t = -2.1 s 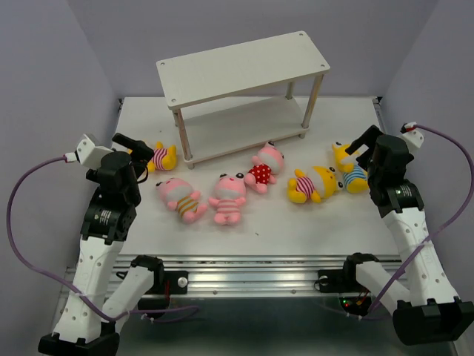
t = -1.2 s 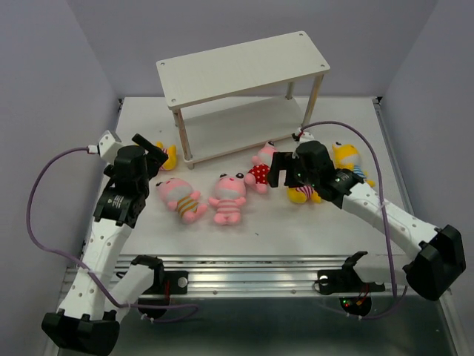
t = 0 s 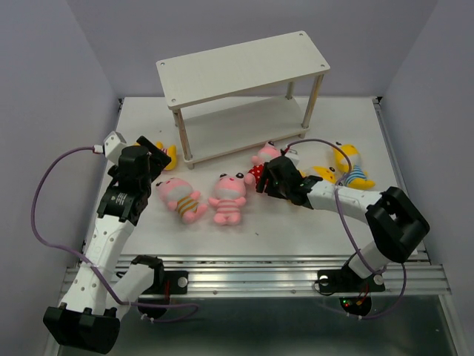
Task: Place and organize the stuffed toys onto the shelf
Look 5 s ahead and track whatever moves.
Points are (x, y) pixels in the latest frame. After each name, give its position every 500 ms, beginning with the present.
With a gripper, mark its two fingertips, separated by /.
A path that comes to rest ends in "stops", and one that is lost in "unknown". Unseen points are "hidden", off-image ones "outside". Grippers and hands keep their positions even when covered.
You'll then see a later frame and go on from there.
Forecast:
pink plush with red polka-dot shirt: (265, 165) (264, 165) (264, 162) (262, 144) (250, 129) (264, 122) (281, 116) (277, 113) (278, 112) (281, 111) (282, 111)
robot's right gripper: (257, 186)/(273, 190) (261, 187)/(263, 188) (268, 178)/(268, 178) (276, 161)/(276, 161) (267, 144)/(267, 144) (283, 135)/(283, 135) (295, 128)/(295, 128) (295, 124)/(295, 124) (294, 123)/(295, 122) (291, 121)/(300, 117) (286, 123)/(306, 114)

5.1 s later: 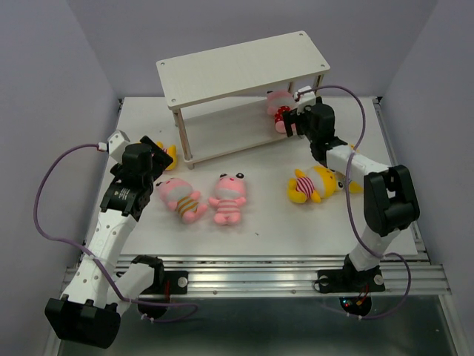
pink plush with pink-striped shirt: (228, 199) (228, 199) (228, 199) (228, 199) (228, 199) (228, 195) (233, 174) (243, 139) (246, 128) (248, 126) (248, 125)
robot's left gripper: (144, 172)/(164, 154) (146, 172)/(166, 154) (162, 192)/(181, 176) (166, 198)/(184, 182) (166, 202)/(184, 185) (166, 202)/(184, 186) (166, 200)/(184, 184) (167, 200)/(185, 185) (165, 198)/(184, 183) stops
robot's right gripper: (287, 120)/(309, 110) (291, 119)/(315, 111) (256, 172)/(277, 160) (231, 219)/(251, 208) (225, 220)/(243, 214) (235, 215)/(235, 215) (243, 189)/(243, 189) (254, 152)/(254, 152) (258, 143)/(258, 143) (257, 140)/(257, 140) (258, 137)/(258, 137)

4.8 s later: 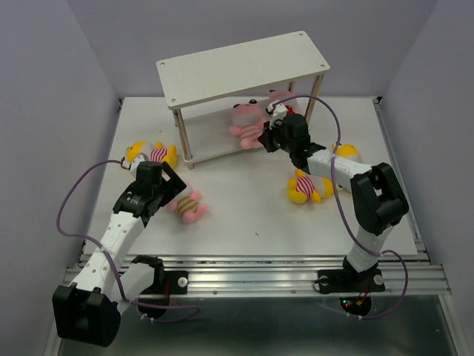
pink plush with orange-striped shirt: (181, 200) (181, 200) (181, 200) (181, 200) (181, 200) (181, 200) (181, 200) (181, 200) (181, 200) (186, 199) (204, 189)
robot's left gripper: (163, 199)/(182, 184) (161, 199)/(181, 183) (160, 198)/(180, 183) (160, 198)/(180, 183) (160, 198)/(180, 183) (160, 198)/(179, 183) (165, 206)/(184, 189) (180, 225)/(197, 208) (184, 223)/(194, 213) (188, 219)/(188, 219) (207, 209)/(207, 209)
robot's right gripper: (258, 138)/(258, 138) (257, 140)/(257, 140) (255, 137)/(257, 136) (255, 136)/(258, 135) (252, 136)/(261, 131) (251, 138)/(266, 131) (254, 131)/(273, 122) (271, 151)/(292, 145) (276, 153)/(298, 148) stops

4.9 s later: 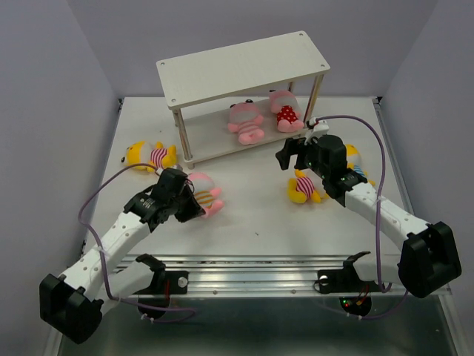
pink plush with orange-striped shirt: (201, 194) (215, 169) (220, 147) (216, 132) (212, 129) (210, 132) (208, 132) (206, 131) stops
robot's left gripper: (203, 212)/(203, 212) (219, 187)/(219, 187) (220, 165)/(220, 165) (214, 154)/(214, 154) (213, 153)/(213, 153) (212, 154)/(212, 154) (209, 154)/(209, 154) (210, 153)/(210, 153) (208, 154)/(208, 154) (204, 155)/(211, 153) (200, 157)/(213, 153)

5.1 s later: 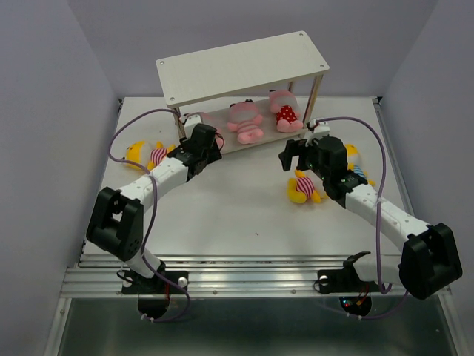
yellow plush with red-striped shirt: (313, 185) (313, 185) (313, 185) (313, 185) (313, 185) (313, 184) (305, 157) (283, 103) (245, 62) (248, 64) (274, 56)
robot's left gripper: (199, 156)/(214, 151) (190, 151)/(213, 142) (173, 169)/(196, 157) (165, 176)/(187, 163) stops
robot's right gripper: (280, 154)/(303, 149) (277, 157)/(299, 150) (293, 154)/(317, 156) (304, 180)/(327, 192) (298, 191)/(315, 203) (301, 197)/(302, 198) (302, 174)/(302, 174) (296, 122)/(296, 122) (265, 75)/(265, 75) (264, 73)/(264, 73) (292, 65)/(292, 65)

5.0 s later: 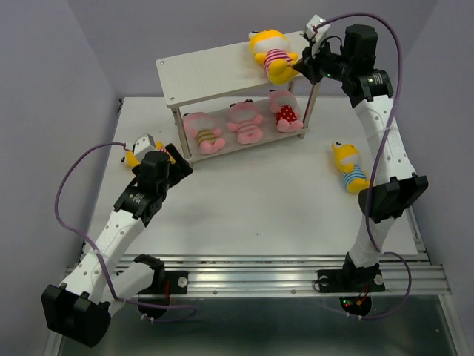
yellow plush with red-striped shirt: (274, 56) (278, 53) (291, 48) stops
robot's right gripper: (292, 65)/(292, 65) (302, 62)/(302, 62) (311, 56)/(311, 56) (309, 56)/(311, 53) (306, 55)/(314, 47) (304, 54)/(316, 40) (311, 50)/(336, 31) (357, 111)/(384, 124) (352, 172)/(375, 187) (350, 180)/(364, 197) (354, 174)/(363, 187)

